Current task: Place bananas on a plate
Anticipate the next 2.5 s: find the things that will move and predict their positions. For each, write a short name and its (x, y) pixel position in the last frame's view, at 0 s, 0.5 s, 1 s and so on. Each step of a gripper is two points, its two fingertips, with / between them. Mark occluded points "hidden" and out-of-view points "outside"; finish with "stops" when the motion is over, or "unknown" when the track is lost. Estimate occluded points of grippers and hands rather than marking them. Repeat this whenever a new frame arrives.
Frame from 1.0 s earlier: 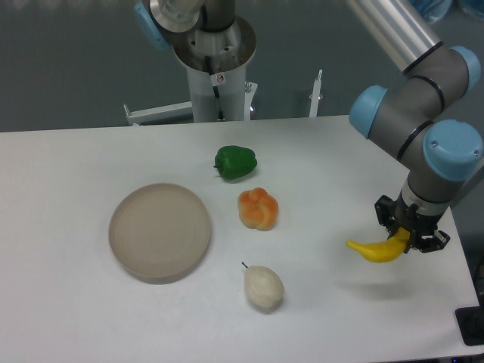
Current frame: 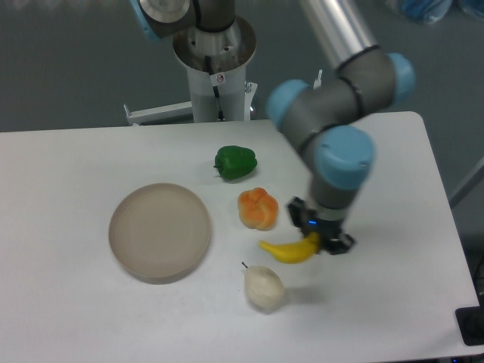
yellow banana: (306, 242) (224, 225) (173, 229) (169, 232) (164, 235) (160, 237)
robot gripper: (307, 234)/(322, 248) (222, 222)/(238, 237) (169, 227)/(186, 241) (208, 225)/(234, 245) (247, 224)/(281, 248) (286, 222)/(329, 252)

